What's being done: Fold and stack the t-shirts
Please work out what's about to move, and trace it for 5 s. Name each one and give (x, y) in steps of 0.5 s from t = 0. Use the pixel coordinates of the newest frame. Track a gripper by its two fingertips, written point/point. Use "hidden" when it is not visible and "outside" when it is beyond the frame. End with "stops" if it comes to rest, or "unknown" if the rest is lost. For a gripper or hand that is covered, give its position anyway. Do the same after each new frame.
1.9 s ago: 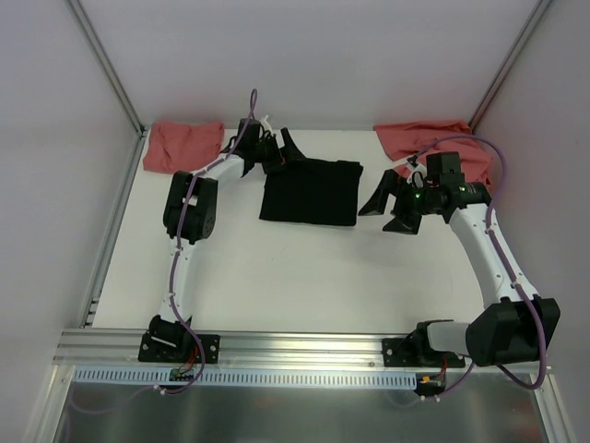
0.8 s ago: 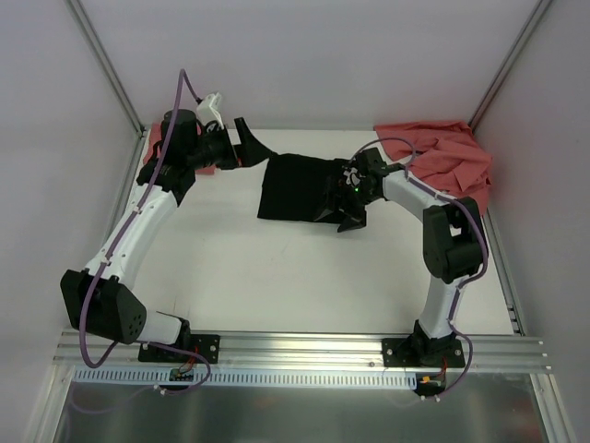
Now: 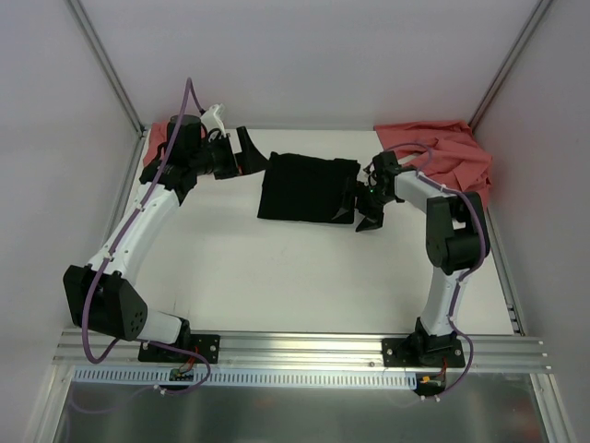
black t-shirt: (308, 188) (309, 189) (323, 194) (348, 205) stops
robot's left gripper: (246, 168)/(269, 163) (245, 172)/(268, 168) (245, 171)/(269, 168) (249, 171)/(272, 167) (263, 191)/(281, 185) (265, 196)/(282, 191) (264, 201)/(281, 195) stops
robot's right gripper: (333, 218)/(355, 230) (344, 217)/(344, 217) (368, 212)/(368, 212) (388, 210)/(415, 222) (330, 212)/(361, 209) (320, 244)/(347, 230) (307, 242)/(333, 229) (306, 233)/(331, 223) (308, 235)/(332, 225) (304, 243)/(329, 232) (321, 241)/(326, 239)

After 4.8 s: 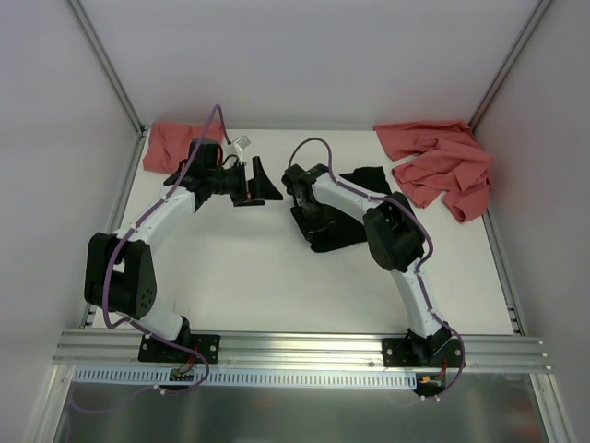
black t-shirt: (348, 209) (348, 209) (350, 207) (351, 207) (351, 207) (350, 209) (348, 211) (328, 206) (284, 189) (262, 179) (239, 162)
robot's left gripper: (265, 201)/(282, 196) (268, 206)/(284, 200) (291, 235)/(302, 220) (312, 222)/(319, 204) (321, 206)/(329, 189) (327, 204)/(327, 204) (326, 212)/(326, 212) (301, 191)/(301, 191) (259, 172)/(259, 172) (241, 165)/(241, 165) (221, 144)/(221, 144)
robot's right gripper: (314, 244)/(328, 238) (323, 239)/(326, 238) (331, 228)/(333, 227) (333, 229)/(336, 228) (334, 229)/(336, 228) (335, 229)/(337, 228) (322, 231)/(349, 220) (359, 194)/(393, 188) (369, 204)/(404, 201) (374, 212)/(408, 212) (379, 223)/(413, 225)

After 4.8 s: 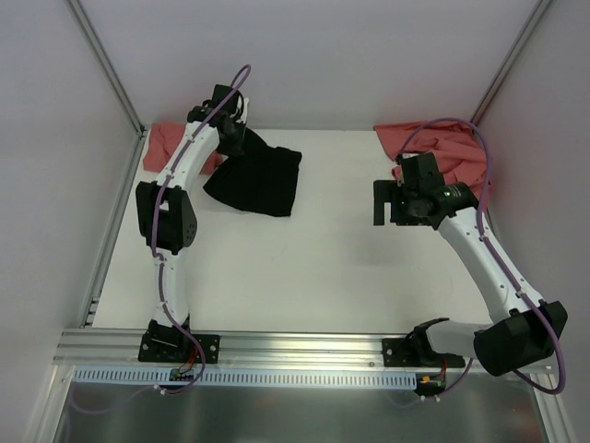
black t-shirt: (255, 175) (221, 147) (199, 135) (190, 134) (192, 126) (193, 116) (190, 116) (188, 116) (185, 112) (184, 116) (177, 122)
robot's left gripper: (235, 155)/(235, 155) (206, 128)/(206, 128) (179, 117)/(179, 117) (166, 115)/(166, 115) (176, 106)/(176, 106) (180, 91)/(180, 91) (174, 91)/(174, 91) (171, 92)/(171, 92) (169, 87)/(169, 87) (167, 92)/(167, 92) (152, 100)/(152, 100)
robot's right gripper: (375, 220)/(409, 220) (382, 231)/(417, 233) (387, 223)/(422, 222) (382, 217)/(417, 214) (372, 212)/(406, 206) (369, 213)/(402, 206) (367, 212)/(400, 206) (365, 213)/(398, 206) stops

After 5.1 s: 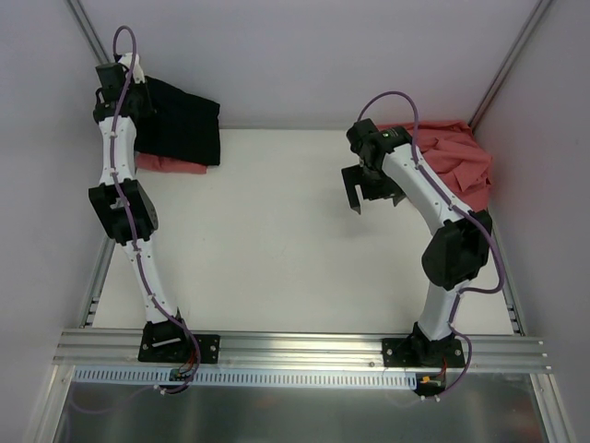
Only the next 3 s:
black t-shirt: (176, 124) (176, 131) (172, 137) stops
robot's left gripper: (150, 104)/(150, 104) (150, 114)/(150, 114) (132, 120)/(160, 117) (171, 88)/(197, 83) (235, 139)/(262, 140) (216, 148)/(250, 154) (198, 158)/(235, 167)
robot's right gripper: (360, 212)/(393, 205) (360, 208)/(393, 200) (353, 209)/(385, 200) (347, 209)/(378, 202) (361, 189)/(394, 187) (362, 197)/(395, 196) (357, 200)/(388, 196)

